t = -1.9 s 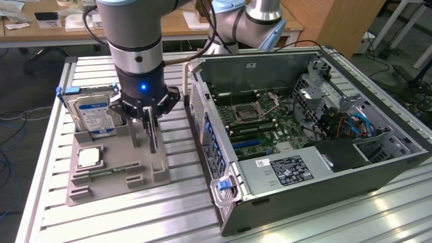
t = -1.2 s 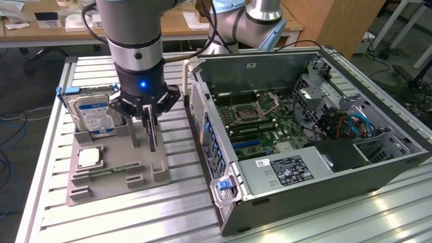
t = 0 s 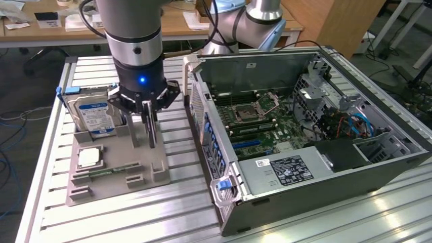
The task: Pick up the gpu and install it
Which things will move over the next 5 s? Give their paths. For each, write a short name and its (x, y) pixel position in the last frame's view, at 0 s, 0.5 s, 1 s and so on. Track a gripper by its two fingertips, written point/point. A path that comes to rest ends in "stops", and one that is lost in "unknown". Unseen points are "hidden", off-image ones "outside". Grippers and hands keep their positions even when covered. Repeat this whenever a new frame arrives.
graphics card: (151, 124) (150, 123) (150, 122) (150, 121) (150, 119) (149, 117) (149, 116) (149, 116) (149, 115) (149, 113) (148, 111)
gripper: (154, 120)/(145, 121) (154, 118)/(145, 119) (153, 117)/(145, 119) (153, 116)/(145, 118) (153, 115)/(145, 116) (153, 113)/(144, 114) (153, 112)/(144, 113) (153, 111)/(144, 112) (152, 110)/(144, 112) stops

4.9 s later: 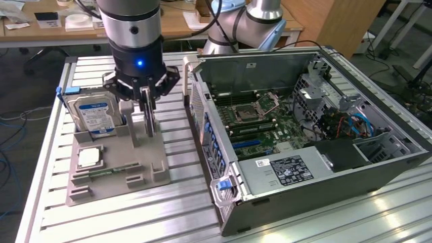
graphics card: (149, 111) (148, 110) (148, 108) (147, 106) (147, 105) (147, 104) (147, 102) (147, 101) (146, 100) (146, 98) (146, 97)
gripper: (152, 108)/(143, 109) (152, 106)/(143, 107) (152, 104)/(143, 105) (151, 102)/(142, 103) (151, 100)/(142, 102) (151, 99)/(142, 100) (151, 98)/(142, 99) (151, 97)/(142, 98) (151, 96)/(141, 97) (150, 94)/(141, 96) (150, 93)/(141, 94)

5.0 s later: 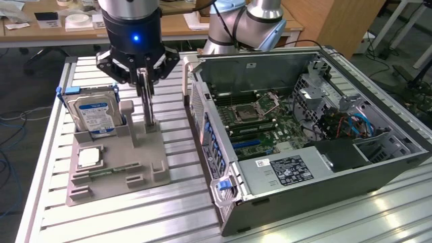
graphics card: (146, 97) (146, 92) (145, 89) (145, 88) (145, 87) (145, 86) (144, 83) (144, 79) (143, 75) (142, 71) (142, 67)
gripper: (150, 93)/(141, 94) (150, 88)/(140, 90) (149, 86)/(140, 87) (149, 86)/(140, 87) (149, 84)/(139, 86) (149, 83)/(139, 85) (149, 85)/(139, 86) (150, 87)/(139, 88) (149, 81)/(138, 82) (148, 75)/(137, 76) (147, 70)/(136, 71)

